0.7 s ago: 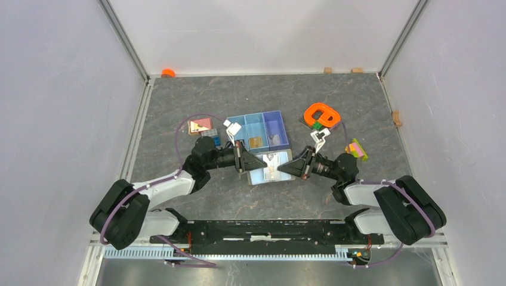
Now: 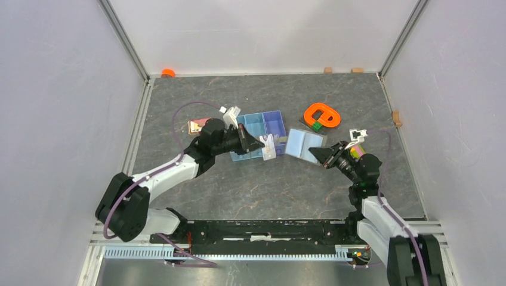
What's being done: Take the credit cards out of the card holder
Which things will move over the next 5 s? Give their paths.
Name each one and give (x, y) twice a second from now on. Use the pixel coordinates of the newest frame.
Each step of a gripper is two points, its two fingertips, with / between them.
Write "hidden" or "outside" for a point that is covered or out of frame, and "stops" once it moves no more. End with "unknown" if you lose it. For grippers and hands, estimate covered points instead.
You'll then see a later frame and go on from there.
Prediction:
light blue card holder: (305, 145) (304, 146) (303, 146) (301, 146) (300, 146) (299, 147) (297, 147) (296, 147) stops
robot's left gripper: (264, 145)/(264, 145) (272, 132)/(272, 132) (270, 131)/(272, 130) (244, 129)/(263, 128) (245, 129)/(264, 130) (240, 138)/(260, 141) (245, 149)/(261, 153) (268, 170)/(281, 174) (273, 169)/(287, 172) (276, 160)/(287, 160) (283, 158)/(287, 159)
robot's right gripper: (310, 148)/(311, 148) (336, 143)/(337, 143) (331, 147)/(332, 148) (330, 147)/(331, 147) (317, 152)/(317, 152) (313, 150)/(329, 153) (317, 153)/(335, 157) (310, 160)/(322, 162) (305, 162)/(314, 163) stops

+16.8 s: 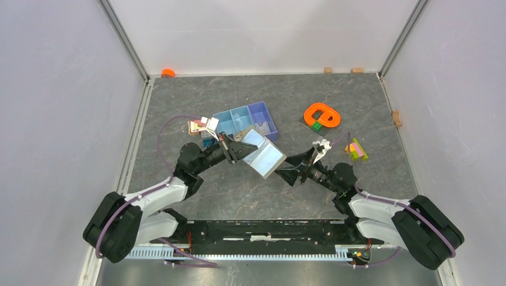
robot's left gripper: (257, 146)/(257, 146) (254, 146)/(254, 146) (267, 156)/(267, 156) (265, 148)/(269, 150) (262, 153)/(270, 157) (263, 157)/(271, 161) (265, 157)/(271, 162) (265, 158)/(265, 158) (263, 153)/(263, 153) (261, 149)/(261, 149) (262, 148)/(262, 148)
robot's right gripper: (276, 169)/(285, 158) (277, 171)/(284, 158) (278, 169)/(280, 164) (277, 158)/(277, 158) (277, 163)/(277, 163) (277, 167)/(277, 167) (277, 167)/(277, 167) (277, 167)/(277, 167) (275, 167)/(283, 156) (282, 159)/(291, 150) (280, 161)/(286, 153)

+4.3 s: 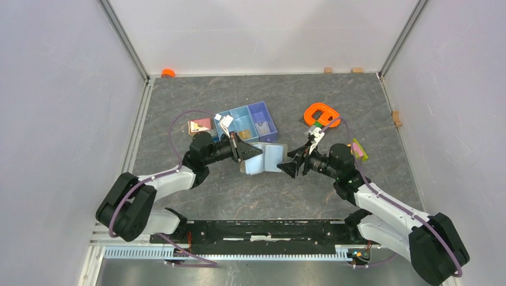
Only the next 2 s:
robot's left gripper: (262, 151)/(262, 151) (261, 148)/(261, 148) (264, 150)/(264, 150) (263, 150)/(263, 150) (237, 150)/(251, 148)
robot's right gripper: (278, 164)/(287, 154) (281, 159)/(289, 150) (279, 161)/(284, 155) (280, 160)/(280, 160) (282, 162)/(282, 162)

